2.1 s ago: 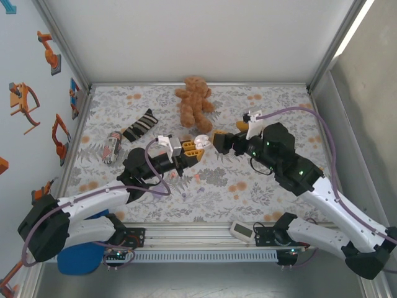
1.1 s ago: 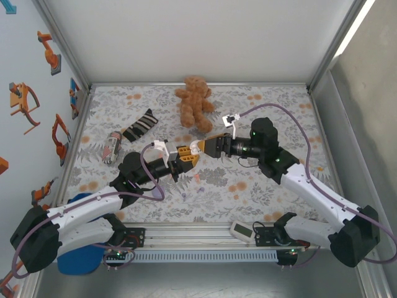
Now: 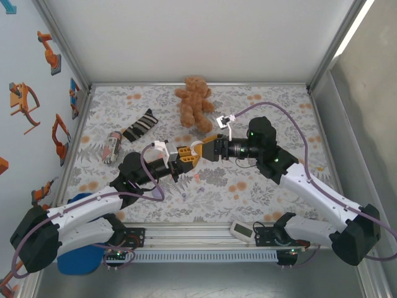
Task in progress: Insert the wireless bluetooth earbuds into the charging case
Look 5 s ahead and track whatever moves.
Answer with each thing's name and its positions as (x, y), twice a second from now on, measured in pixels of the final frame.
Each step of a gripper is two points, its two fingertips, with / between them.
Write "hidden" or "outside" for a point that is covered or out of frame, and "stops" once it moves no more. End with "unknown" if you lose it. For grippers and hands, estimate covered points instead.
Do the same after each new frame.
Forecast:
white round charging case: (197, 148) (197, 149) (197, 152) (193, 157) (191, 159) (188, 160) stops
robot's left gripper: (197, 153)/(198, 157) (197, 153)/(198, 157) (197, 154)/(199, 158) (192, 159)/(193, 163) (190, 161)/(191, 165) (187, 162)/(188, 167) (186, 163)/(188, 167) (188, 165)/(189, 169) stops
robot's right gripper: (195, 148)/(199, 144) (198, 150)/(203, 145) (201, 151)/(208, 144) (205, 160)/(211, 144) (206, 172)/(211, 148) (208, 177)/(211, 149) (206, 178)/(205, 153) (201, 172)/(199, 150) (195, 173)/(193, 155) (192, 170)/(190, 157) (191, 167)/(191, 162)

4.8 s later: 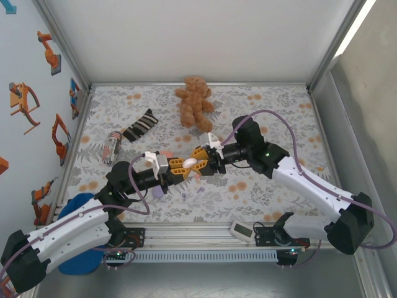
white round charging case: (190, 163) (189, 163) (194, 159) (203, 153) (209, 159) (209, 163) (207, 166) stops
robot's left gripper: (188, 165)/(189, 170) (187, 162)/(190, 171) (178, 155)/(187, 173) (166, 152)/(179, 172) (160, 152)/(176, 171) (160, 151)/(176, 171) (160, 151)/(176, 171) (155, 149)/(174, 167) (147, 151)/(168, 161) (131, 151)/(151, 151) (122, 155)/(139, 149)
robot's right gripper: (191, 169)/(190, 160) (192, 166)/(191, 161) (195, 161)/(196, 157) (203, 155)/(205, 152) (207, 160)/(209, 158) (206, 162)/(209, 161) (206, 164)/(210, 163) (206, 161)/(213, 159) (210, 158)/(219, 153) (195, 179)/(206, 165) (171, 193)/(180, 174)

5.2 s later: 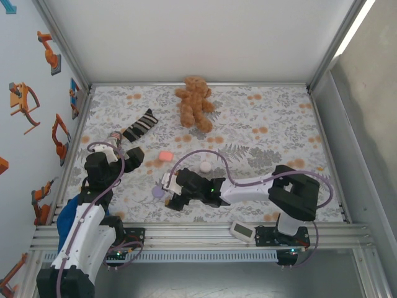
purple round charging case: (158, 192) (158, 192) (158, 192) (158, 192) (158, 191) (162, 184) (177, 163) (190, 153) stops
robot's left gripper: (123, 155)/(140, 150) (124, 155)/(140, 150) (124, 155)/(140, 150) (124, 155)/(140, 150) (124, 155)/(140, 150) (126, 155)/(142, 150) (136, 139)/(148, 141) (164, 149)/(170, 157) (178, 151)/(182, 161) (186, 152)/(189, 159) (191, 154)/(192, 159)
robot's right gripper: (166, 200)/(174, 180) (157, 203)/(162, 183) (157, 201)/(164, 183) (155, 200)/(161, 185) (156, 196)/(160, 186) (162, 190)/(165, 179) (175, 168)/(179, 157) (191, 161)/(194, 148) stops

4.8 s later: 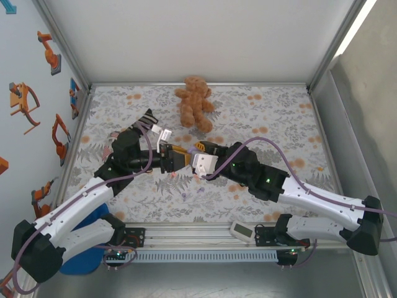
purple round charging case: (194, 153) (194, 153) (194, 153) (185, 153) (180, 154) (179, 155) (177, 156) (177, 156) (177, 156) (176, 156) (172, 157)
robot's left gripper: (189, 154)/(192, 159) (192, 155)/(193, 158) (192, 155)/(193, 157) (182, 154)/(184, 157) (176, 157)/(177, 160) (176, 158)/(177, 162) (175, 158)/(177, 162) (175, 159)/(176, 164) stops
robot's right gripper: (192, 160)/(195, 147) (192, 159)/(195, 147) (191, 161)/(197, 144) (200, 161)/(211, 133) (192, 165)/(199, 141) (184, 158)/(189, 137) (182, 154)/(188, 133) (182, 150)/(189, 129) (183, 153)/(189, 131) (181, 151)/(187, 131) (183, 146)/(190, 127)

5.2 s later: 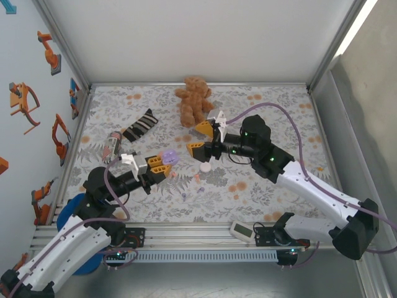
purple round charging case: (170, 158) (164, 162) (163, 163) (163, 163) (163, 163) (163, 163) (163, 163) (163, 163) (164, 163) (165, 163) (169, 159)
robot's left gripper: (168, 161)/(170, 165) (161, 165)/(163, 169) (161, 166)/(163, 170) (161, 166)/(163, 170) (161, 166)/(163, 170) (161, 166)/(163, 170) (161, 166)/(163, 170) (161, 166)/(163, 170) (161, 166)/(163, 170) (163, 166)/(165, 170) (167, 162)/(169, 165)
robot's right gripper: (187, 145)/(195, 130) (192, 163)/(200, 160) (185, 187)/(191, 186) (183, 194)/(189, 193) (182, 195)/(187, 195) (182, 196)/(187, 195) (183, 197)/(186, 196) (183, 196)/(185, 196) (183, 193)/(185, 193) (184, 177)/(186, 177) (191, 156)/(193, 154)

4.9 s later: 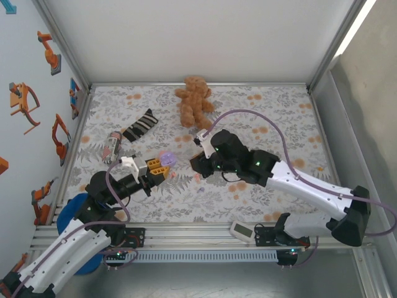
robot's left gripper: (166, 163)/(168, 167) (171, 160)/(173, 164) (173, 160)/(174, 164) stops
robot's right gripper: (191, 162)/(193, 160) (187, 152)/(189, 149) (177, 155)/(179, 152) (174, 156)/(176, 153) (173, 156)/(175, 154) (173, 157)/(175, 154) (173, 158)/(174, 155) (173, 159)/(174, 156) (174, 159)/(175, 156) (174, 160)/(176, 156) (177, 158)/(184, 147)

